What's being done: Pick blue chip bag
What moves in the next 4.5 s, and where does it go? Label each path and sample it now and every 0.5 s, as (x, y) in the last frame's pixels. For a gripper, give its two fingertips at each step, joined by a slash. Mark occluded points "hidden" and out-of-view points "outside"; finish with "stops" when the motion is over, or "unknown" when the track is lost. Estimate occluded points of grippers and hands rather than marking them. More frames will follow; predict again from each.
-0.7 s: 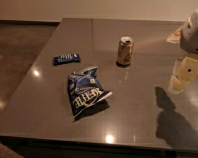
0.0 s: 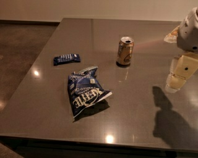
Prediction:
blue chip bag: (86, 90) (86, 90) (86, 90) (86, 90) (86, 90) (86, 91) (86, 89) (88, 84) (91, 75) (93, 64)
robot gripper: (170, 91)/(166, 39) (150, 92)/(150, 44) (129, 96)/(132, 51) (108, 103)/(113, 60) (97, 108)/(102, 68) (90, 110)/(95, 74) (90, 105)/(94, 82) (94, 97)/(96, 87) (98, 87)/(100, 81) (101, 75)/(103, 70)

